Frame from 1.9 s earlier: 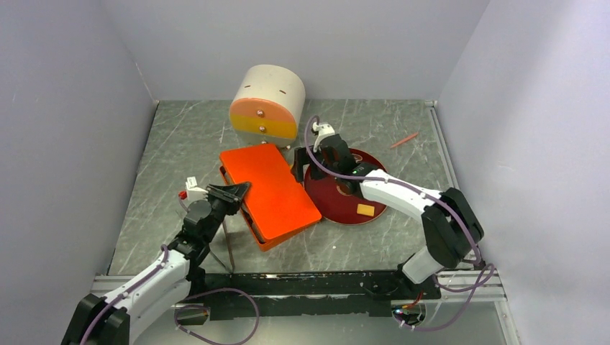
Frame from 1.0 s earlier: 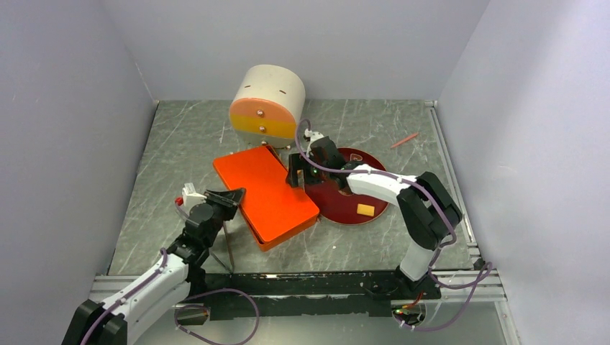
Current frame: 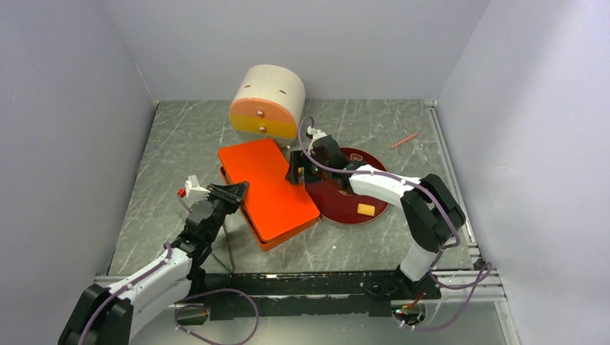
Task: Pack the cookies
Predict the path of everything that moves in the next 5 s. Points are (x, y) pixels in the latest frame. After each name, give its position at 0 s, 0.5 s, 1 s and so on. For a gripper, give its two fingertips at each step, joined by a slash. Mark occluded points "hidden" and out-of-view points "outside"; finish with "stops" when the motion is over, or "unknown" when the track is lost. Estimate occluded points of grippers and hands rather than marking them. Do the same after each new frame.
robot's left gripper: (244, 184)/(245, 182) (244, 184)/(246, 182) (240, 189)/(242, 186) (231, 203)/(239, 192) (221, 211)/(233, 195) (231, 217)/(241, 205) (241, 212)/(245, 206) (244, 211)/(246, 207) (245, 212)/(250, 204) (245, 227)/(255, 214) (234, 217)/(249, 202)
robot's right gripper: (286, 178)/(307, 175) (287, 180)/(308, 177) (282, 184)/(302, 180) (279, 187)/(294, 184) (277, 187)/(292, 183) (275, 189)/(289, 184) (276, 185)/(292, 182) (277, 182)/(294, 179) (276, 181)/(295, 176) (276, 182)/(298, 177) (284, 176)/(307, 172)

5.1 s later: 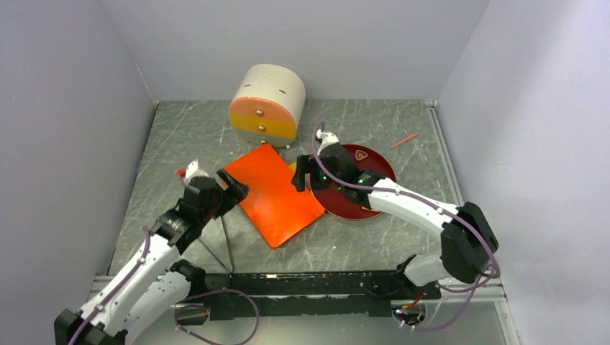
orange box lid: (272, 194) (271, 194) (271, 194) (270, 194) (272, 193) (278, 198) (283, 206) stops
orange box base: (272, 196) (272, 196) (272, 196) (272, 196) (273, 197) (279, 202) (283, 210) stops
dark red round plate: (354, 182) (354, 182) (354, 182) (354, 182) (356, 180) (362, 175) (366, 172) stops
heart cookie: (361, 154) (361, 154) (361, 154) (361, 154) (363, 153) (368, 149) stops
rectangular yellow cookie: (371, 205) (371, 205) (371, 205) (371, 205) (373, 203) (379, 197) (384, 193) (384, 193) (384, 193) hidden hidden
star cookie: hidden hidden hidden (326, 164) (328, 163) (334, 158) stops
robot's left gripper: (229, 201)/(247, 188) (216, 160)/(240, 156) (226, 160)/(246, 161) (233, 162)/(251, 162) (234, 164)/(249, 164) (237, 177)/(248, 177) (232, 199)/(249, 196) (232, 201)/(246, 197) (233, 201)/(243, 196) (224, 196)/(241, 189) (239, 178)/(249, 175)
robot's right gripper: (292, 181)/(316, 177) (312, 202)/(336, 202) (304, 228)/(326, 224) (291, 230)/(312, 224) (291, 224)/(314, 220) (305, 218)/(328, 215) (314, 214)/(338, 211) (314, 213)/(338, 210) (314, 211)/(337, 210) (318, 195)/(343, 195) (336, 184)/(353, 185)

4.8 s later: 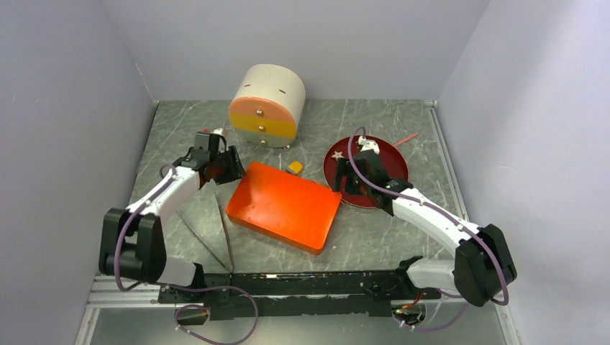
robot's left gripper: (235, 178)/(246, 175) (242, 177)/(250, 175) (244, 175)/(251, 174) (243, 176)/(250, 175) (242, 176)/(250, 175) (241, 178)/(249, 176) (243, 177)/(249, 176) (254, 161)/(254, 161) (255, 163)/(255, 163) (246, 158)/(256, 158) (220, 162)/(244, 162)
robot's right gripper: (332, 183)/(355, 184) (338, 194)/(347, 194) (335, 192)/(341, 193) (330, 190)/(336, 190) (314, 228)/(316, 227) (314, 238)/(315, 238) (318, 219)/(320, 218) (322, 208)/(325, 207) (325, 202)/(332, 200) (318, 212)/(324, 210) (317, 233)/(318, 233)

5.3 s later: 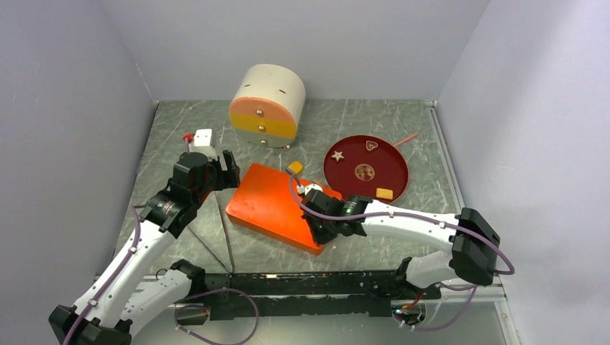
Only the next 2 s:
robot's left gripper: (213, 169)/(238, 168) (210, 169)/(237, 168) (178, 166)/(210, 160) (144, 172)/(177, 159) (125, 164)/(159, 148)
robot's right gripper: (315, 240)/(315, 240) (315, 233)/(316, 232) (348, 172)/(370, 175) (403, 148)/(435, 162) (417, 148)/(449, 162)

